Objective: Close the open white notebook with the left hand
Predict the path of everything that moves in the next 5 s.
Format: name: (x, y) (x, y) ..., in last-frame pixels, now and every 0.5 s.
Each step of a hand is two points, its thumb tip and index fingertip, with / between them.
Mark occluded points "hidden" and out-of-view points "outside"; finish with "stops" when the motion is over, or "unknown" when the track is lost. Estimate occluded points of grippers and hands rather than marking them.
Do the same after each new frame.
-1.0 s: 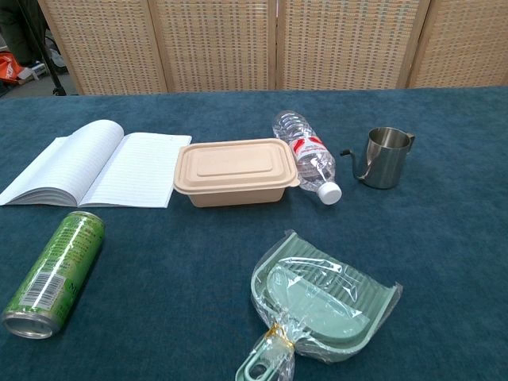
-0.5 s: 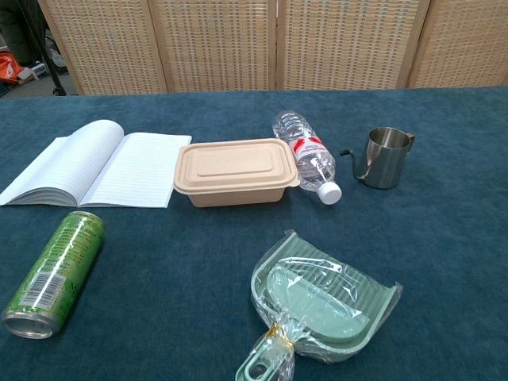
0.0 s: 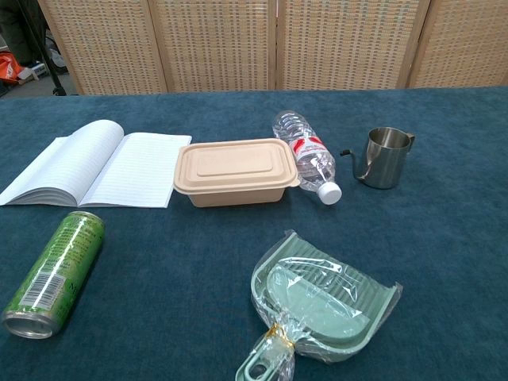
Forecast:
white notebook with cream and yellow cover: (98, 167) (98, 167) (98, 167) (98, 167) (98, 167) (98, 167) (100, 165) (110, 154) (131, 152) (143, 163) (143, 163)
left robot hand: outside outside (10, 205)/(37, 125) (26, 207)/(56, 132) (34, 208)/(63, 133) (39, 206)/(67, 133) (43, 202)/(73, 131) (53, 171)/(76, 98) (66, 147)/(71, 47) (43, 127)/(37, 27) (6, 102)/(0, 12)

